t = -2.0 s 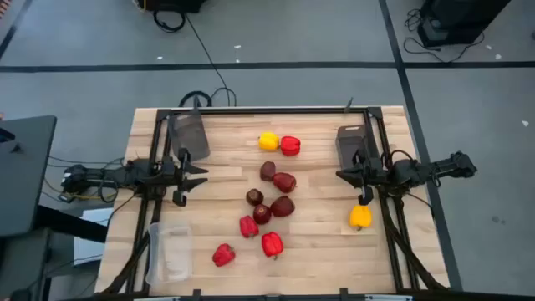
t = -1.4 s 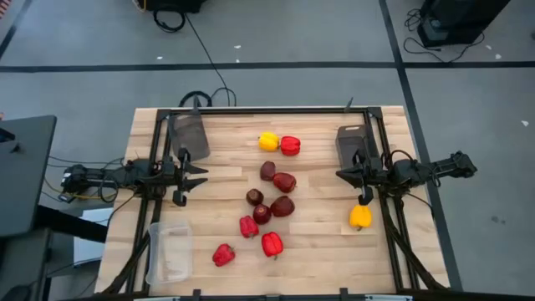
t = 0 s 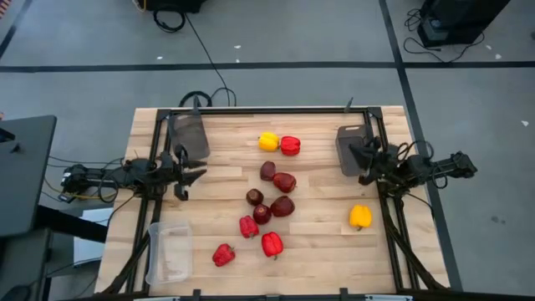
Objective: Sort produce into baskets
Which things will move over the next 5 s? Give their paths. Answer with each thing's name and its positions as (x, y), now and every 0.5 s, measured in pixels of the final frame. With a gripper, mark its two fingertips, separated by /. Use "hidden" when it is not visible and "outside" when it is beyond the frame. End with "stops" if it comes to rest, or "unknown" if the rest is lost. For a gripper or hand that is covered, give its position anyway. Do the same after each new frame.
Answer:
robot's left gripper: (206, 160)/(207, 167) (206, 141)/(210, 147) (234, 129)/(238, 138) (252, 130)/(254, 138) (258, 135)/(258, 144) (261, 137)/(261, 142) (260, 138)/(260, 140) (258, 138)/(258, 138) (262, 134)/(263, 143) stops
robot's right gripper: (349, 144)/(349, 143) (342, 142)/(345, 137) (331, 137)/(338, 129) (317, 150)/(323, 142) (314, 151)/(320, 144) stops

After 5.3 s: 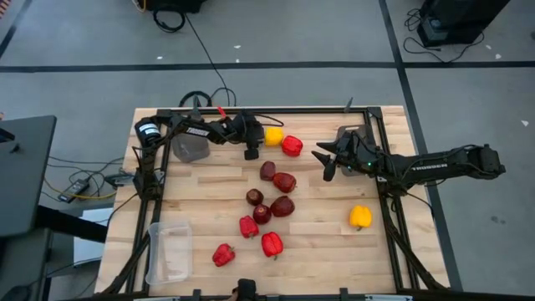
yellow bell pepper: (273, 136) (272, 136) (271, 136) (269, 136) (274, 135) (273, 135) (274, 135) (275, 135) (276, 135) (274, 134) (255, 126)
robot's left gripper: (262, 135)/(263, 142) (263, 135)/(264, 142) (262, 139)/(262, 140) (249, 130)/(249, 130) (253, 130)/(254, 135) (261, 129)/(261, 136) (264, 132)/(264, 138) (264, 133)/(264, 137) (265, 133)/(265, 137) (267, 136)/(267, 137) (243, 128)/(243, 128)

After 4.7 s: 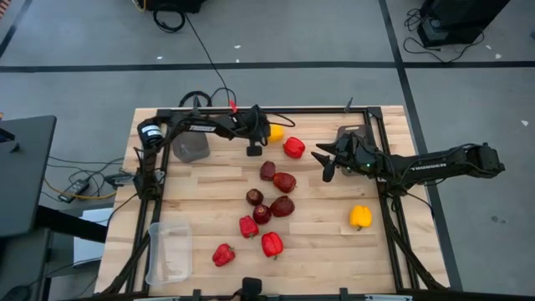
yellow bell pepper: (273, 133) (239, 123) (199, 122) (193, 123) (187, 125) (182, 125) (183, 125) hidden hidden hidden hidden
robot's left gripper: (262, 133)/(262, 134) (222, 121)/(222, 122) (183, 126)/(184, 127) (175, 131)/(175, 132) (174, 122)/(175, 124) (175, 116)/(179, 122) (189, 104)/(195, 112) (229, 135)/(233, 144) (213, 135)/(219, 144) (201, 135)/(207, 144) (194, 137)/(200, 146)

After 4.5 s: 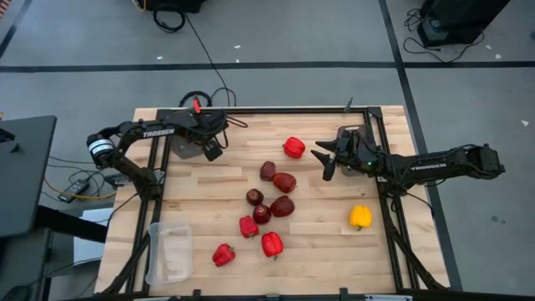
yellow bell pepper: (360, 217) (360, 217) (360, 217) (360, 217) (360, 217) (360, 217) (355, 214) (341, 208) (339, 210) stops
robot's left gripper: (201, 135)/(207, 144) (194, 137)/(200, 146) (232, 134)/(235, 144) (274, 174)/(273, 187) (291, 193)/(290, 206) (290, 202)/(291, 215) (288, 203)/(288, 216) (288, 202)/(289, 215) (288, 196)/(290, 209) (287, 195)/(289, 208) (284, 196)/(285, 209)
robot's right gripper: (311, 151)/(315, 142) (310, 155)/(313, 146) (305, 167)/(308, 157) (328, 187)/(329, 176) (355, 205)/(358, 194) (375, 219)/(375, 218) (371, 225)/(371, 225) (335, 219)/(335, 217) (349, 214)/(353, 200) (341, 216)/(356, 203) (334, 218)/(352, 206)

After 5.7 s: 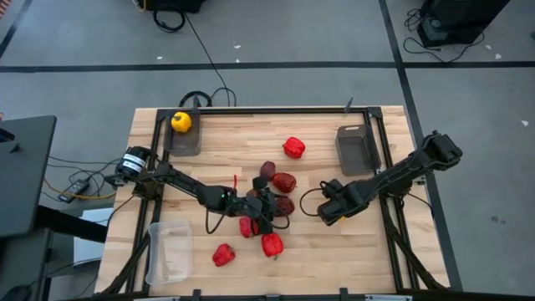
yellow bell pepper: (339, 210) (321, 208) (307, 207) (306, 209) (305, 211) (311, 218) (318, 229) (322, 246) (311, 252) stops
robot's left gripper: (282, 197)/(284, 209) (288, 193)/(289, 206) (295, 196)/(295, 208) (297, 205)/(295, 213) (296, 209)/(295, 210) (298, 202)/(298, 203) (268, 170)/(268, 170) (276, 179)/(276, 180) (287, 216)/(285, 225) (289, 226)/(287, 238) (290, 220)/(289, 232)
robot's right gripper: (331, 213)/(347, 201) (316, 210)/(324, 193) (304, 217)/(309, 198) (302, 220)/(306, 200) (302, 221)/(305, 202) (300, 220)/(306, 197) (302, 221)/(310, 199) (318, 232)/(321, 209) (319, 255)/(320, 232) (335, 250)/(338, 229) (327, 260)/(329, 241)

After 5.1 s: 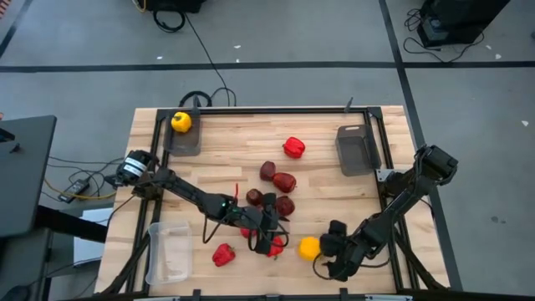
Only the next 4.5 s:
yellow bell pepper: (309, 248) (303, 252) (297, 256) (294, 257) (295, 252) (297, 248) (291, 245) (288, 237) (287, 231) (286, 231)
red bell pepper: (272, 244) (272, 244) (272, 244) (272, 243) (272, 241) (272, 238) (267, 236) (263, 235) stops
robot's left gripper: (289, 222)/(288, 233) (283, 235)/(280, 246) (282, 250)/(277, 266) (290, 241)/(286, 262) (295, 230)/(294, 249) (291, 227)/(289, 246) (289, 232)/(287, 252) (290, 226)/(289, 246) stops
robot's right gripper: (322, 266)/(322, 246) (310, 259)/(309, 238) (313, 257)/(311, 235) (312, 259)/(313, 238) (311, 269)/(311, 248) (304, 255)/(307, 234) (299, 242)/(303, 224) (295, 228)/(299, 216) (305, 239)/(306, 227) (299, 240)/(300, 229)

